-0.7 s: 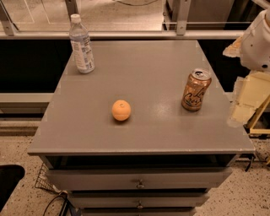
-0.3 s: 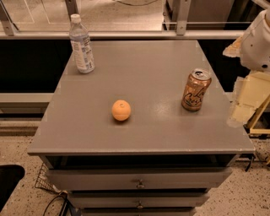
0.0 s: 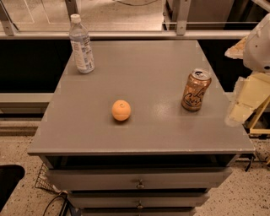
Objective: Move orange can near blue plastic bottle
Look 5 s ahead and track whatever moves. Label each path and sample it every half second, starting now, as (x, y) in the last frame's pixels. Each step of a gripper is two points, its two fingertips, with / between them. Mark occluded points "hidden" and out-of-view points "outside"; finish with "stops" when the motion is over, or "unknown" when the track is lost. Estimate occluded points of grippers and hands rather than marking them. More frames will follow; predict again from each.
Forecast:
orange soda can: (196, 90) (196, 90) (196, 90) (196, 90) (196, 90) (196, 90) (194, 91) (193, 91) (192, 91) (186, 76) (164, 61)
white robot gripper: (230, 124)/(227, 54) (223, 120)/(235, 64) (216, 114)/(236, 69) (208, 110)/(231, 71) (196, 111)/(221, 74) (189, 107)/(214, 73) (186, 97)/(206, 74) (185, 91)/(201, 75) (184, 90)/(201, 75) (177, 77)/(194, 61) (156, 61)/(170, 46)

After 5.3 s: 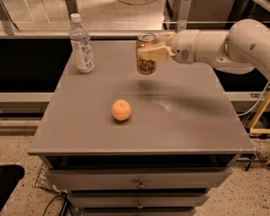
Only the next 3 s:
orange soda can: (146, 54) (127, 58) (116, 61) (111, 60) stops
white robot gripper: (139, 52)/(152, 39) (120, 57)/(132, 45) (109, 59)/(120, 48) (103, 59)/(114, 48) (104, 59)/(114, 49) (104, 61)/(115, 49) (104, 62)/(116, 50)

